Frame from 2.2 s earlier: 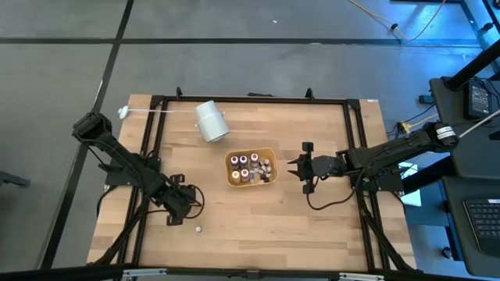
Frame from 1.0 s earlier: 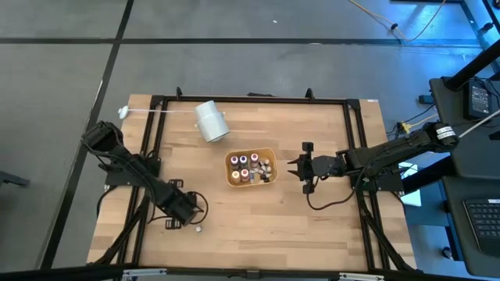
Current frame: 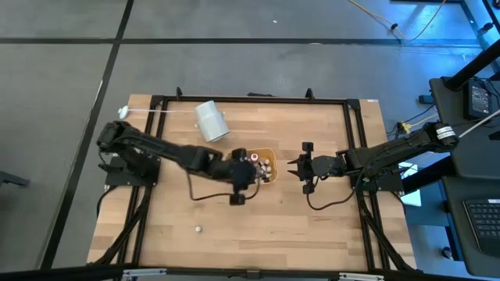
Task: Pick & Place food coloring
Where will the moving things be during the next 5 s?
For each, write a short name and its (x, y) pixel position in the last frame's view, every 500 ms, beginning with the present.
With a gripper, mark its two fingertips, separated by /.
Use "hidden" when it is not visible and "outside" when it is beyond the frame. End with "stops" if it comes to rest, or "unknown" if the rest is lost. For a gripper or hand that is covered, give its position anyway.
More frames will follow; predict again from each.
robot's left gripper: (254, 178)/(254, 182) (265, 171)/(265, 174) (263, 172)/(263, 175) (264, 171)/(264, 176) (266, 171)/(266, 176) (263, 169)/(263, 174) (230, 195)/(230, 200) (210, 204)/(213, 213) (205, 218)/(211, 227) (201, 223)/(207, 233) (198, 225)/(203, 232)

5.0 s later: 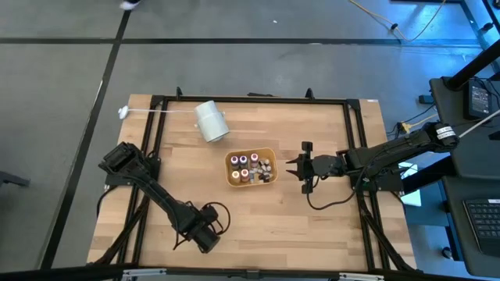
robot's left gripper: (198, 225)/(203, 232) (197, 228)/(199, 231) (217, 217)/(218, 221) (249, 187)/(250, 190) (258, 165)/(259, 168) (261, 166)/(261, 169) (261, 172)/(261, 175) (261, 173)/(261, 178) (251, 164)/(251, 169) (215, 151)/(216, 155) (203, 144)/(204, 148)
robot's right gripper: (286, 170)/(286, 163) (286, 170)/(286, 163) (286, 170)/(286, 163) (286, 170)/(286, 163) (286, 170)/(286, 163) (286, 170)/(286, 163) (286, 170)/(286, 164) (287, 170)/(287, 164) (288, 171)/(288, 164) (295, 160)/(296, 154) (302, 159)/(303, 153)

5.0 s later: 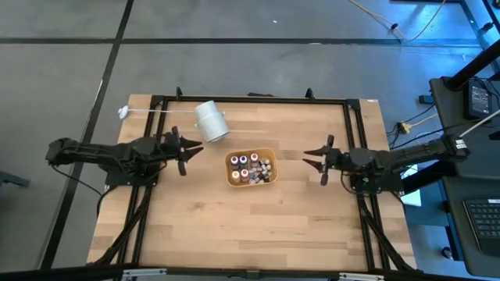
robot's left gripper: (203, 144)/(204, 148) (195, 138)/(196, 142) stops
robot's right gripper: (302, 159)/(303, 153) (309, 156)/(311, 150) (314, 154)/(315, 147) stops

